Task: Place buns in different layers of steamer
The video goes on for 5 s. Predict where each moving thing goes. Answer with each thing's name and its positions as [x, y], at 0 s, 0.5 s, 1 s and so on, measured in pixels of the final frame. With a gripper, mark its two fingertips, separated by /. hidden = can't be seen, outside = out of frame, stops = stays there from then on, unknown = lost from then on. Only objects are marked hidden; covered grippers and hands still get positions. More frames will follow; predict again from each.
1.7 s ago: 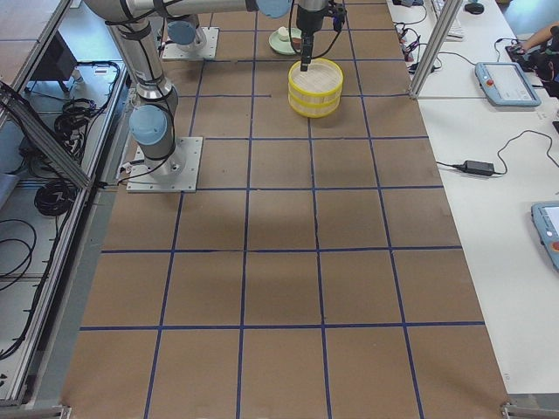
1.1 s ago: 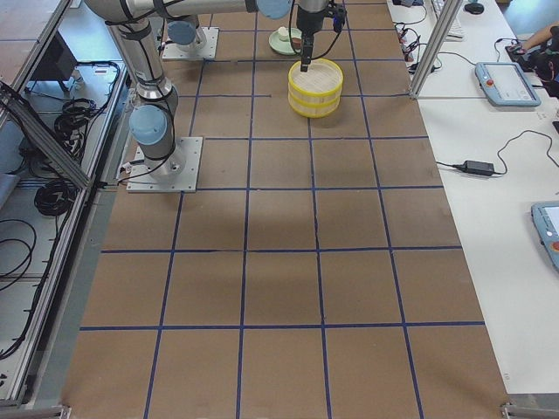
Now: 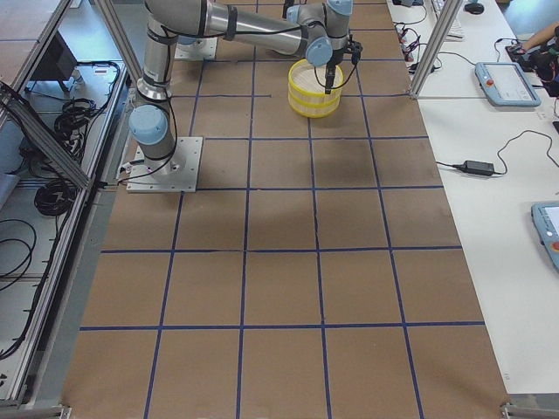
yellow steamer layer with white liner: [315, 82] [315, 82] [315, 82] [317, 82] [326, 83] [334, 84] [337, 89] [336, 92] stops
robot's left gripper: [289, 12]/[286, 23] [288, 19]/[283, 30] [289, 20]/[283, 31] [289, 23]/[283, 34] [287, 27]/[282, 35] [283, 31]/[283, 32] [296, 18]/[296, 19] [313, 23]/[313, 23] [322, 57]/[322, 58] [325, 74]/[327, 75] [318, 64]/[324, 71]
robot's right gripper: [329, 77]/[328, 92] [325, 85]/[324, 100] [324, 90]/[322, 102] [320, 96]/[320, 99] [315, 88]/[315, 90] [329, 97]/[329, 99] [335, 103]/[335, 105] [334, 112]/[334, 114] stops

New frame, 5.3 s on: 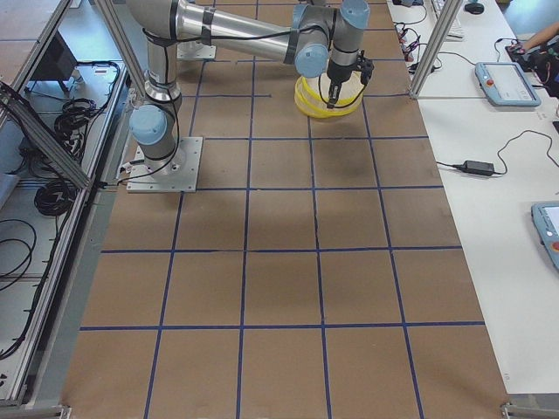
yellow steamer layer with white liner: [333, 90] [330, 86] [328, 82] [326, 81] [324, 82] stops
robot's left gripper: [312, 48]/[313, 60] [297, 27]/[296, 39] [294, 30]/[292, 41] [297, 34]/[294, 46] [297, 38]/[296, 45] [302, 27]/[302, 28] [310, 20]/[310, 21] [314, 21]/[314, 21] [316, 20]/[316, 21] [325, 31]/[324, 31] [333, 49]/[333, 49]
robot's right gripper: [330, 105]/[330, 107] [324, 91]/[323, 92] [322, 90]/[322, 92] [320, 95]/[319, 97] [318, 96]/[318, 97] [317, 93]/[316, 95] [317, 95]/[316, 97] [316, 96]/[315, 98] [315, 95]/[313, 99] [329, 80]/[324, 95] [323, 60]/[319, 77]

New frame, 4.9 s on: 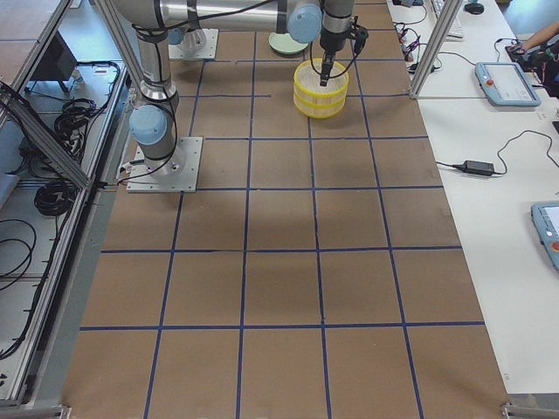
brown bun: hidden hidden [330, 60] [335, 71] stops
robot's left gripper: [332, 45]/[332, 45] [335, 51]/[331, 54] [334, 50]/[327, 55] [332, 51]/[325, 56] [336, 37]/[326, 43] [318, 11]/[310, 17] outside outside outside outside outside
robot's right gripper: [327, 67]/[323, 85] [310, 48]/[307, 66] [306, 50]/[305, 68] stops

